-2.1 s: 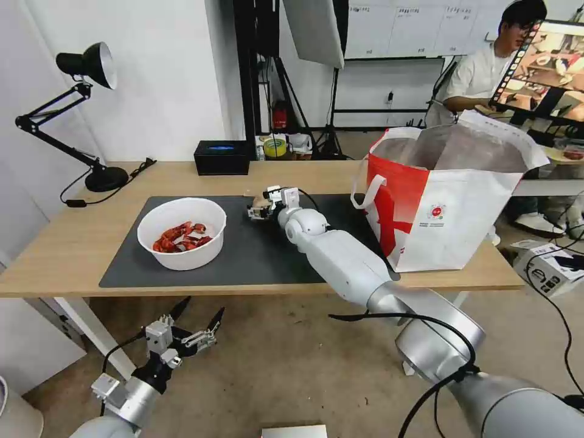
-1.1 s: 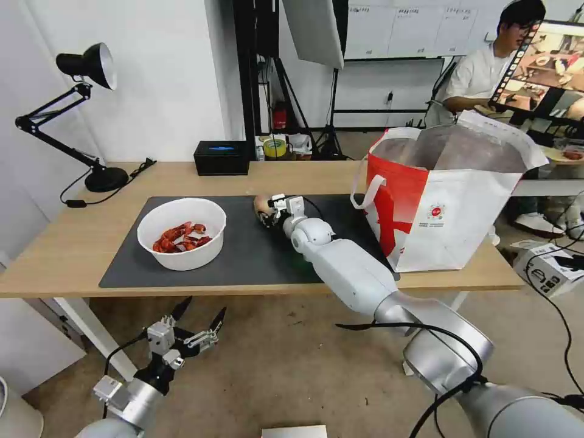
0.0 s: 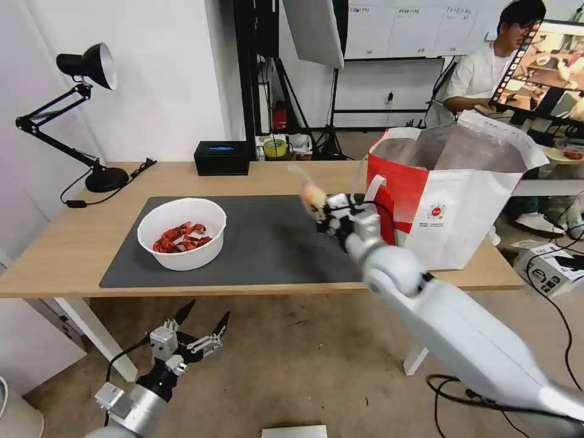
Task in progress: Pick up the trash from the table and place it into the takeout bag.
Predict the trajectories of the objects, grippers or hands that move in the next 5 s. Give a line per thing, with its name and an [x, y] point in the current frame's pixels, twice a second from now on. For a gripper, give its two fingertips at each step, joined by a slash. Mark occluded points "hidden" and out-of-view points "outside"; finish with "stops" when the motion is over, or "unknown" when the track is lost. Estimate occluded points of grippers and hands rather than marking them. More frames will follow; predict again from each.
orange food scraps in clear plastic wrap: [312, 195] [370, 129] [433, 111] [451, 112] hidden hidden hidden hidden hidden hidden hidden
robot's left gripper: [193, 303]/[230, 314] [189, 309]/[227, 319] [192, 312]/[230, 322] [200, 313]/[237, 325] [199, 313]/[236, 325] [198, 311]/[235, 323] [191, 311]/[229, 321] [186, 310]/[225, 320] [182, 310]/[221, 320] [182, 311]/[221, 321] [168, 292]/[205, 296]
robot's right gripper: [318, 201]/[316, 202] [371, 135]/[368, 136] [436, 123]/[432, 123] [462, 124]/[436, 127] [471, 128]/[421, 133] [446, 125]/[397, 132] [384, 172]/[340, 185] [373, 244]/[333, 257] [372, 274]/[333, 286] [373, 292]/[335, 303] [373, 291]/[335, 302]

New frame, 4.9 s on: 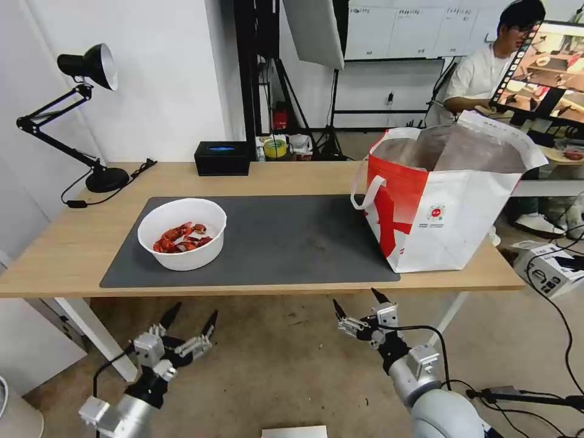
white plastic bowl with crayfish shells: [182, 234] [182, 234] [182, 234] [182, 234] [182, 234] [181, 233] [178, 233] [198, 218] [222, 199] [246, 180] [304, 139]
robot's left gripper: [175, 301]/[213, 307] [140, 257]/[179, 253] [128, 227]/[167, 221] [124, 239]/[162, 230] [113, 247]/[150, 237] [122, 247]/[158, 236] [135, 248]/[154, 242] [144, 243]/[145, 243] [158, 201]/[158, 201] [215, 177]/[215, 177] [265, 141]/[265, 141]

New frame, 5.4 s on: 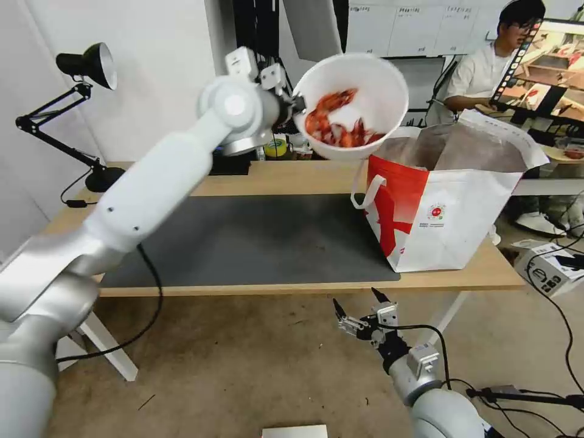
white plastic bowl with crayfish shells: [350, 107] [393, 98] [430, 109] [426, 117] [441, 137] [426, 164] hidden hidden hidden hidden hidden
robot's left gripper: [305, 107]/[305, 106] [342, 101]/[342, 101] [378, 107]/[378, 107] [379, 105]/[379, 105] [395, 124]/[395, 124] [386, 145]/[400, 146] [366, 133]/[403, 133] [323, 119]/[365, 120] [212, 173]/[246, 173] [181, 195]/[218, 197] [119, 275]/[163, 273]

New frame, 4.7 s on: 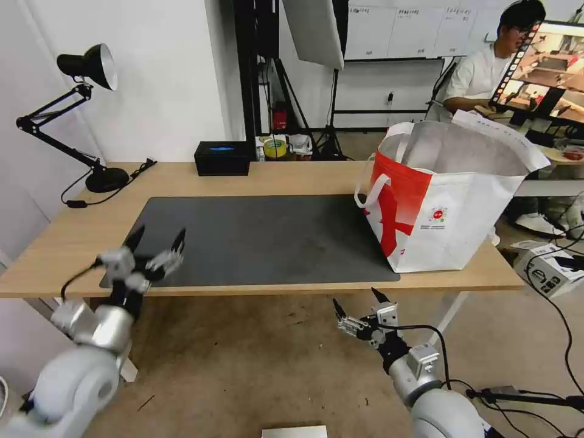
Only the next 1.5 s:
robot's left gripper: [154, 209]/[195, 212] [118, 293]/[162, 291] [132, 301]/[174, 300] [134, 298]/[176, 297]

